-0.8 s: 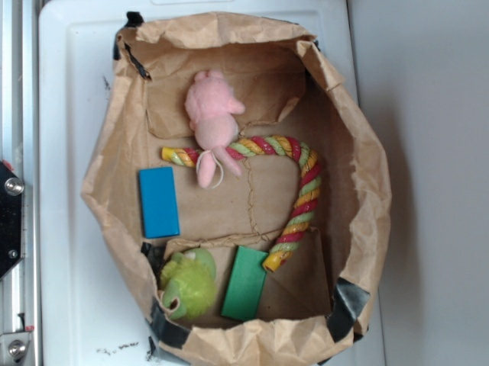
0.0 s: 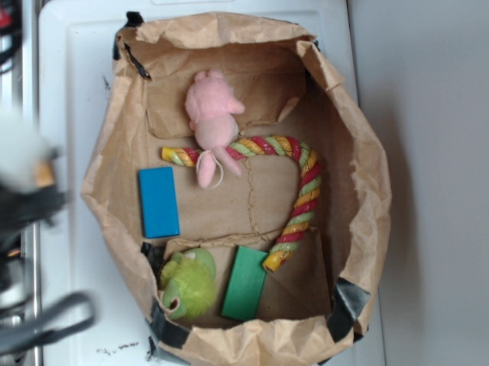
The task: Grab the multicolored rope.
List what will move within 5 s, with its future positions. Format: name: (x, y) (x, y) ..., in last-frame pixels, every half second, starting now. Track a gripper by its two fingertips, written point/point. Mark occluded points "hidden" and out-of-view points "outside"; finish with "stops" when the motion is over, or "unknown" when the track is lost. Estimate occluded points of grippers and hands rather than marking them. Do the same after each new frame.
robot's right gripper: (31, 127)/(47, 242) (60, 114)/(83, 225) (135, 123)/(169, 226) (214, 103)/(266, 175) (245, 134)/(307, 184) (274, 168)/(339, 217) (308, 162)/(371, 212) (309, 162)/(372, 212) (285, 184)/(341, 238) (256, 230)/(304, 291) (263, 237)/(312, 296)

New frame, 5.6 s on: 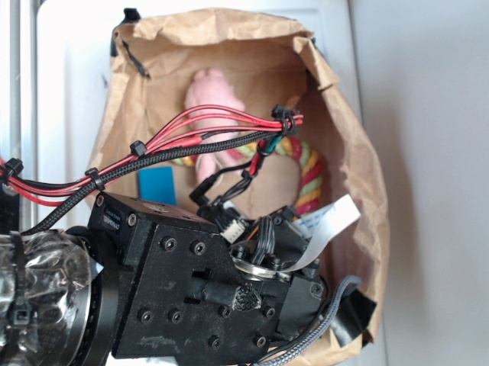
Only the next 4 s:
multicolored twisted rope: (274, 183) (274, 183) (274, 183) (274, 182) (273, 180) (272, 178) (271, 174) (266, 154) (234, 133)
pink plush bunny: (213, 122) (213, 122) (213, 122) (213, 122) (213, 122) (213, 122) (213, 122) (216, 120) (205, 109)
robot's right gripper: (268, 238)/(320, 294) (280, 236)/(334, 290) (288, 220)/(342, 269) (281, 191)/(334, 234) (287, 191)/(331, 228) (296, 199)/(317, 217) (295, 197)/(316, 214) (322, 141)/(347, 159) (278, 151)/(301, 179)

